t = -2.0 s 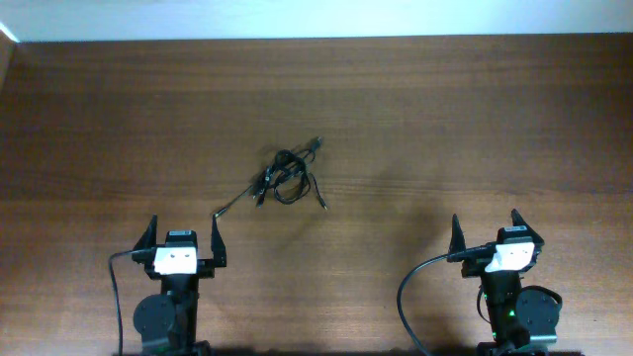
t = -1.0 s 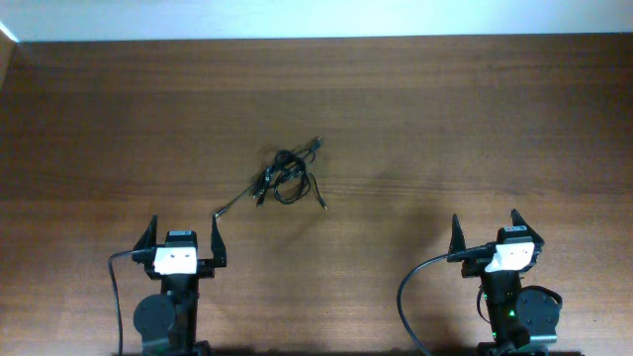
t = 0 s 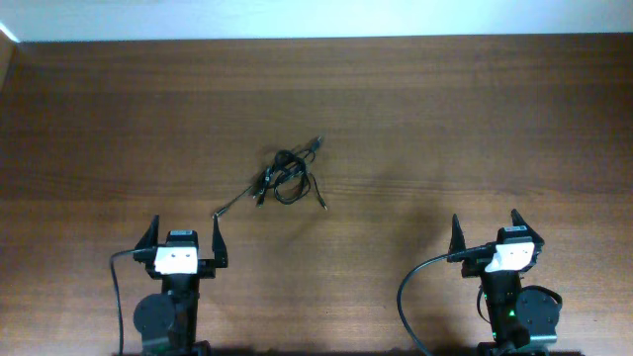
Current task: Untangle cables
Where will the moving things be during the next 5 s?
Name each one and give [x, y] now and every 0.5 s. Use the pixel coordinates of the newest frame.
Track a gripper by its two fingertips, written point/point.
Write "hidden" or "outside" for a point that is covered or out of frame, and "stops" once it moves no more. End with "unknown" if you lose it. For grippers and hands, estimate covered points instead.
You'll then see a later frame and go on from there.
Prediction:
robot's left gripper: [158, 216]/[213, 217] [170, 205]/[222, 209] [193, 193]/[240, 203] [198, 183]/[244, 195] [198, 184]/[244, 195] [198, 184]/[244, 195] [198, 184]/[244, 195] [198, 183]/[244, 194] [231, 162]/[272, 172] [232, 172]/[272, 181] [253, 179]/[275, 185]

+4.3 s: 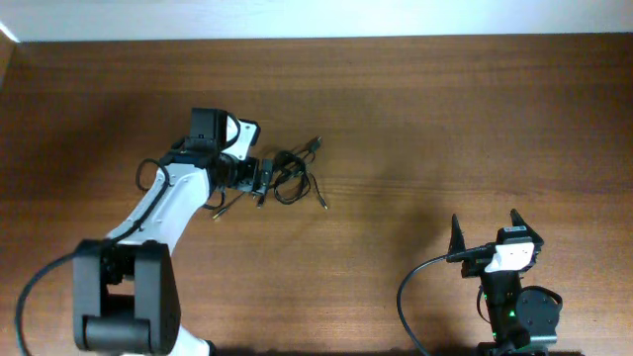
black cable bundle: [285, 176] [286, 178] [288, 181] [290, 183] [296, 183] [303, 184] [302, 135] [304, 138] [306, 141] [322, 152] [348, 168]
robot's left gripper: [230, 166]/[271, 175] [244, 178]/[275, 185] [257, 180]/[270, 183] [264, 180]/[264, 180] [267, 180]/[286, 185] [276, 186]/[281, 188] [274, 126]/[274, 126] [269, 117]/[269, 117] [284, 120]/[284, 120] [306, 126]/[306, 127] [344, 146]/[344, 146]
robot's right gripper: [455, 216]/[510, 210] [455, 216]/[510, 210] [455, 216]/[510, 210] [455, 216]/[510, 210] [455, 216]/[510, 210] [455, 216]/[510, 210] [455, 216]/[510, 210] [455, 209]/[512, 199] [444, 203]/[497, 183] [381, 181]/[395, 173] [360, 181]/[381, 173]

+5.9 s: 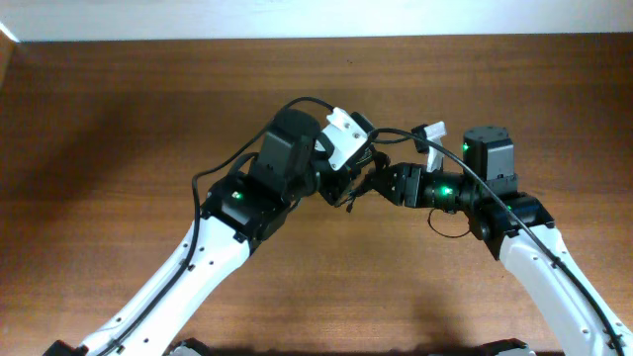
black cable bundle: [362, 177] [370, 185] [371, 180] [388, 168] [355, 166] [297, 169] [345, 163] [357, 189] [369, 197] [374, 200] [379, 202]
robot's left gripper: [361, 151]/[361, 151] [371, 150]/[371, 150] [353, 158]/[353, 158] [344, 162]/[344, 162] [336, 150]/[336, 150] [256, 141]/[256, 141] [317, 129]/[317, 129] [335, 158]/[335, 158] [363, 169]/[363, 169] stops
robot's right gripper: [366, 179]/[377, 180] [372, 177]/[372, 177] [358, 167]/[358, 167] [424, 144]/[424, 144] [447, 145]/[447, 145] [483, 136]/[481, 137] [435, 152]/[427, 148] [397, 180]/[396, 143] [395, 179]/[398, 137] [396, 165]/[397, 152] [396, 163]/[396, 163]

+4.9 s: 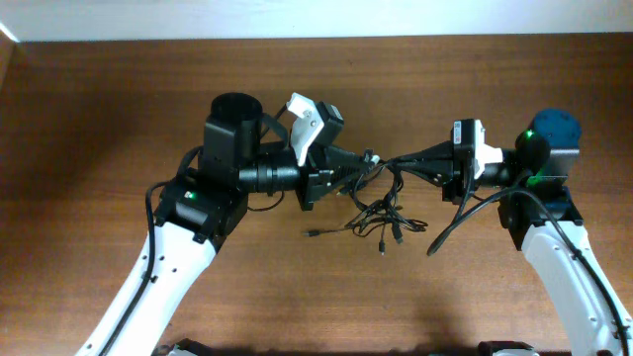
black cable bundle: [378, 203] [386, 199] [382, 191] [371, 181] [375, 173] [380, 173] [381, 170] [381, 169] [383, 173] [386, 178] [386, 180]
robot's left gripper: [366, 166]/[366, 166] [354, 167]/[354, 167] [353, 167]/[353, 167] [352, 167]/[352, 167] [358, 149]/[358, 149] [381, 156]/[381, 156] [389, 155]/[389, 155] [347, 153]/[347, 153] [347, 155]/[347, 155] [380, 153]/[380, 153] [393, 157]/[393, 157]
robot's right gripper: [396, 162]/[396, 162] [396, 162]/[396, 162] [402, 131]/[402, 131] [396, 139]/[416, 107] [398, 136]/[402, 141] [399, 143]/[400, 149] [401, 144]/[401, 144] [399, 148]/[399, 148] [407, 122]/[412, 142] [402, 145]/[403, 154] [402, 149]/[402, 151]

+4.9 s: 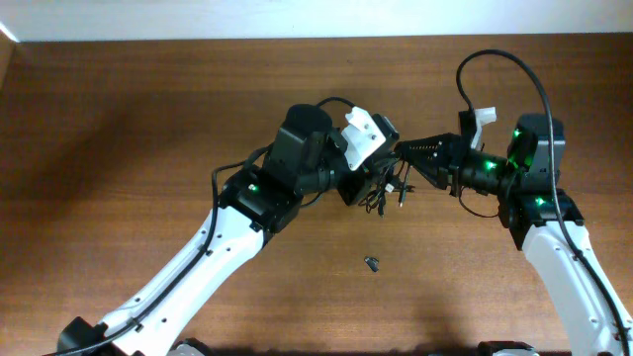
black cable bundle: [386, 181] [389, 177] [379, 176] [384, 173] [393, 170] [394, 169] [396, 163] [397, 159] [398, 164] [394, 161] [394, 159]
robot's left gripper: [391, 157]/[391, 157] [395, 155]/[395, 155] [364, 154]/[364, 154] [385, 148]/[385, 148] [396, 151]/[396, 151] [397, 155]/[397, 155] [382, 155]/[393, 168] [383, 159]/[393, 171] [389, 164]/[391, 166] [366, 162]/[377, 172] [352, 153]/[365, 164]

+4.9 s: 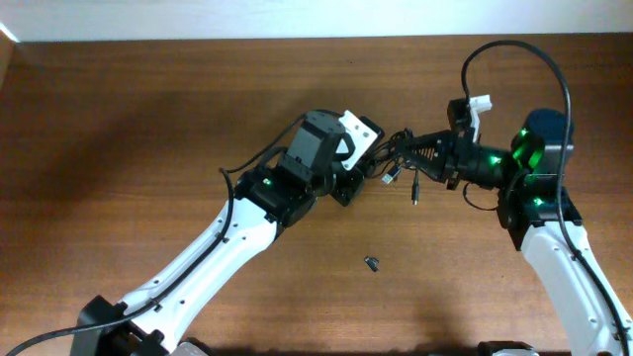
black cable bundle: [394, 159] [394, 158] [400, 169] [404, 172] [403, 165] [397, 159] [371, 158] [376, 167] [390, 166] [388, 150] [388, 147]
robot's left gripper: [356, 156]/[369, 167] [354, 163]/[354, 163] [384, 178]/[384, 178] [350, 142]/[350, 142] [361, 151]/[361, 151] [386, 165]/[386, 165] [345, 168]/[345, 168] [371, 175]/[371, 175] [377, 163]/[377, 163] [322, 157]/[366, 166] [369, 159]/[395, 191]
robot's right gripper: [397, 147]/[397, 147] [402, 133]/[402, 133] [422, 126]/[437, 160] [413, 143]/[436, 167] [398, 149]/[417, 142] [409, 143]/[416, 141] [398, 146]/[399, 145] [403, 137]/[418, 134] [403, 154]/[404, 154] [397, 147]/[397, 147] [417, 137]/[417, 137]

